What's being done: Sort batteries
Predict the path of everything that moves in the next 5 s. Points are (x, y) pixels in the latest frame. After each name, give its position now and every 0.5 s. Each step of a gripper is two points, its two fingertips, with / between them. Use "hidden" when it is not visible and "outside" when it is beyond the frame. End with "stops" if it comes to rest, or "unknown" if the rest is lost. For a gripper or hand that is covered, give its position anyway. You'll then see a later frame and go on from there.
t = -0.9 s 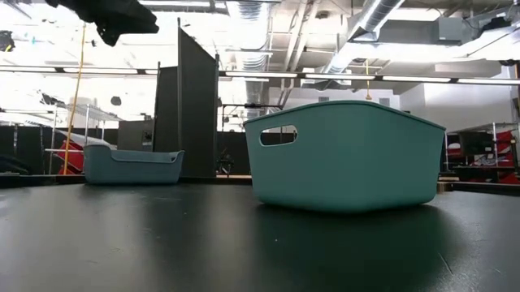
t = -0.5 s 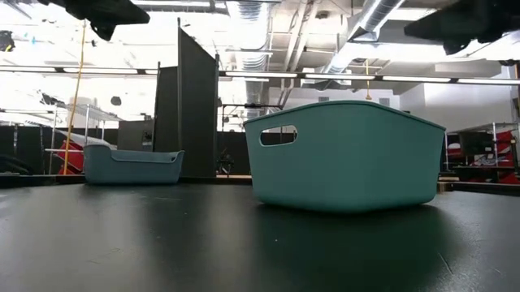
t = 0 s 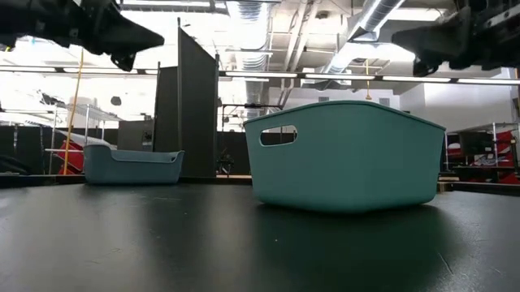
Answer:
left gripper: (164, 41)/(129, 71) (147, 55)/(113, 84) (131, 67)/(100, 93) (124, 73)/(98, 96) (120, 86)/(93, 107) (118, 94)/(85, 118) stops
right gripper: (391, 39)/(415, 76) (406, 42)/(426, 79) (419, 48)/(436, 83) (422, 60)/(440, 92) stops

